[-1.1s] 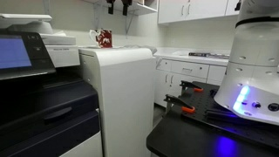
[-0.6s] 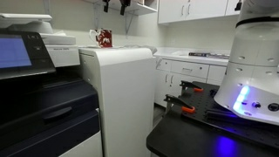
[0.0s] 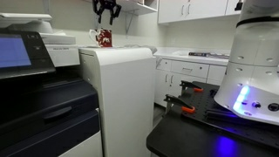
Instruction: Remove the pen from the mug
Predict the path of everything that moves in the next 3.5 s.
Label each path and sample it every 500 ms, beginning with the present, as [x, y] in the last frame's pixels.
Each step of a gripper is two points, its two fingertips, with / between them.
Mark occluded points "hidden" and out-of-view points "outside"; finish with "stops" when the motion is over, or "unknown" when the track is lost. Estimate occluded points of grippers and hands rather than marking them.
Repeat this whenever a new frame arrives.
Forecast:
orange pen: [102, 35] [102, 35] [102, 35] [102, 33] [102, 25] [107, 20] [113, 22] [120, 35]
gripper: [110, 25]/[100, 23] [108, 30]/[97, 29] [105, 34]/[98, 33] [103, 35]/[100, 35] [101, 20]/[99, 19] [108, 17]/[105, 16] [113, 22]/[111, 21] [122, 35]/[120, 35]

